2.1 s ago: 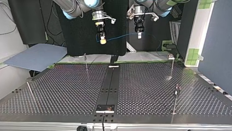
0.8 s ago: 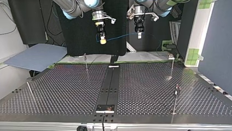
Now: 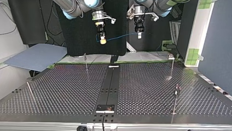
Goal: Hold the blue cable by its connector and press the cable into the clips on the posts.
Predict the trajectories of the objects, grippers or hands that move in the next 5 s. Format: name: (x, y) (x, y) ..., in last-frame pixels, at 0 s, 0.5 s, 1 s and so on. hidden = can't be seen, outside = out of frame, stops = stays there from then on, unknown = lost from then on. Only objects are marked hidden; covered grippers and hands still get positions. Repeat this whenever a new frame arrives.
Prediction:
blue cable: (135, 34) (135, 34) (135, 34) (135, 34) (135, 34) (135, 34) (136, 33) (138, 33) (138, 41) (141, 47) (145, 53)
robot's left gripper: (140, 38) (140, 38) (140, 38) (139, 38) (139, 38) (139, 38) (139, 38) (142, 37) (143, 45) (147, 51) (154, 58)
robot's right gripper: (104, 41) (104, 41) (104, 41) (104, 41) (104, 41) (107, 39) (107, 35) (108, 38) (109, 49) (109, 58) (111, 65)

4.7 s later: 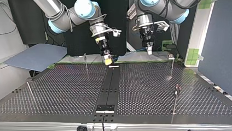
blue cable: (142, 50) (148, 55) (153, 61) (160, 65) (169, 72) (172, 76) (174, 78) stops
robot's left gripper: (150, 53) (159, 62) (166, 67) (173, 70) (183, 79) (189, 85) (192, 90) (196, 93) (193, 93) stops
robot's right gripper: (110, 61) (113, 66) (117, 71) (121, 76) (128, 77) (129, 80) (129, 81) (128, 81) (125, 82) (130, 81) (130, 80)

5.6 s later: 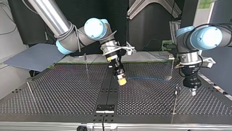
blue cable: (174, 82) (172, 87) (170, 90) (168, 91) (168, 92) (167, 91) (165, 91) stops
robot's left gripper: (194, 94) (193, 98) (193, 102) (194, 103) (191, 103) (191, 100) (191, 98) (185, 88) (182, 82) (174, 75) (179, 79)
robot's right gripper: (124, 80) (116, 85) (108, 94) (103, 98) (103, 98) (102, 98) (100, 98) stops

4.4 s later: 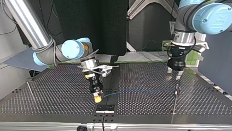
robot's left gripper: (175, 75) (178, 79) (179, 79) (178, 78) (180, 76) (179, 75) (171, 79) (171, 88) (168, 93) (165, 95) (166, 97)

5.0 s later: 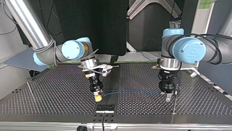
blue cable: (165, 92) (165, 91) (165, 91) (163, 84) (161, 80) (159, 78) (156, 76) (153, 73) (150, 73) (149, 69) (146, 65)
robot's left gripper: (166, 97) (166, 96) (166, 95) (151, 85) (143, 74) (135, 66) (129, 62) (124, 58) (122, 53) (119, 50) (111, 48)
robot's right gripper: (100, 97) (101, 96) (101, 94) (99, 86) (99, 78) (97, 73) (96, 64) (96, 55) (93, 47) (88, 43) (82, 46)

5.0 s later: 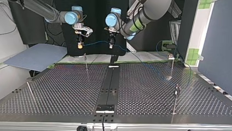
blue cable: (146, 65) (144, 61) (141, 57) (139, 57) (138, 58) (137, 59) (136, 60) (136, 60) (136, 60) (135, 63) (135, 65)
robot's left gripper: (111, 48) (103, 46) (102, 46) (100, 49) (96, 51) (93, 55) (95, 54) (94, 55) (94, 56) (93, 61) (95, 63)
robot's right gripper: (82, 46) (76, 46) (71, 52) (66, 53) (66, 54) (63, 57) (62, 58) (62, 58) (62, 60) (61, 63) (61, 67)

